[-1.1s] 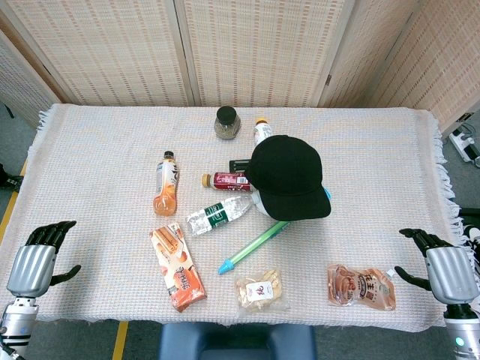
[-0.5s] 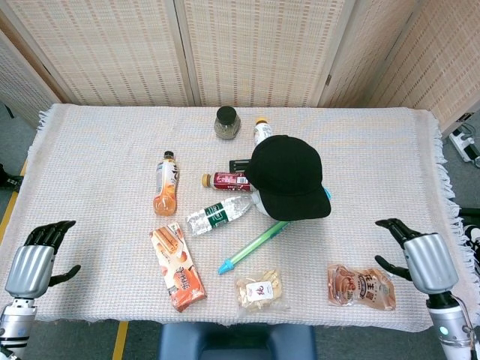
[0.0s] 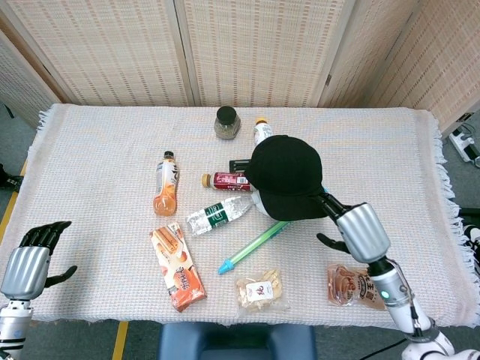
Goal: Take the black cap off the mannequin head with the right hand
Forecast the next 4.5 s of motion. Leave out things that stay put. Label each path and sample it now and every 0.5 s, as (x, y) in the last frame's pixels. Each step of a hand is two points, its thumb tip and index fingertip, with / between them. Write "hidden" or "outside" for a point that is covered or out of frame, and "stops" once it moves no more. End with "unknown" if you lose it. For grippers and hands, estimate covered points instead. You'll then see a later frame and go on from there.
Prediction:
black baseball cap: (289, 178) (288, 178) (285, 173) (288, 147) (301, 130) (333, 138) (358, 172) (357, 187) (352, 194) (351, 199)
right robot hand: (317, 236)/(309, 197) (297, 224)/(292, 199) (294, 211)/(289, 193) (296, 171)/(297, 155) (309, 150)/(309, 131) (345, 159)/(341, 138) (371, 191)/(366, 170) (367, 211)/(360, 180) (370, 228)/(364, 180) (388, 239)/(387, 191)

